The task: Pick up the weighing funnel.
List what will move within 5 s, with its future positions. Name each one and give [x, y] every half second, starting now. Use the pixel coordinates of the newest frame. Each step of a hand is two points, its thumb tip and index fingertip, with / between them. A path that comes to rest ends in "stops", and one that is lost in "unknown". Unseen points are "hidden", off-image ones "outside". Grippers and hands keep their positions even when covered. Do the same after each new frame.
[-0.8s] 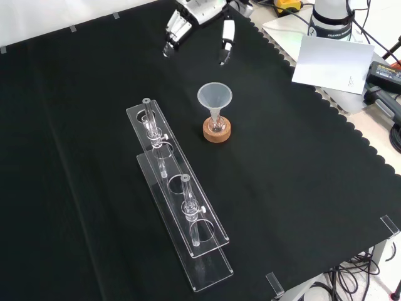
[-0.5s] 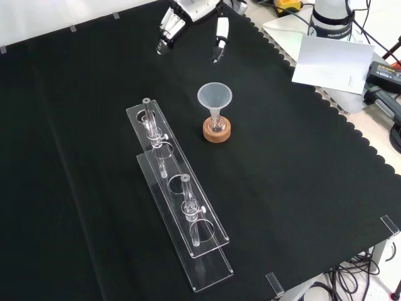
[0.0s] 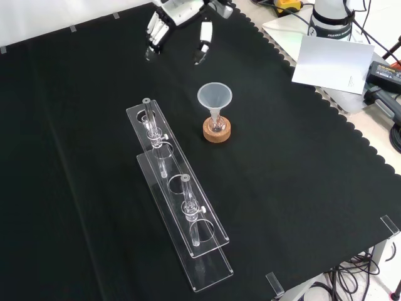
white five-fingered robot hand: [195, 63]/[148, 59] [180, 70]/[133, 66] [167, 90]/[123, 89] [169, 104]/[127, 106] [172, 114]/[133, 115] [170, 117]/[133, 117] [168, 120]/[132, 120] [167, 122]/[132, 122] [166, 123]/[131, 122] stops

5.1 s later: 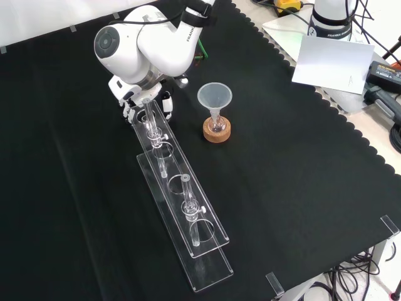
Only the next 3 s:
small clear glass weighing funnel: [147, 124] [147, 124] [147, 124] [147, 124] [148, 124] [148, 118] [147, 102]
white five-fingered robot hand: [165, 125]/[132, 125] [164, 125]/[132, 125] [164, 125]/[132, 125] [163, 125]/[133, 126] [162, 126]/[134, 126] [160, 120]/[134, 119] [158, 105]/[133, 103]

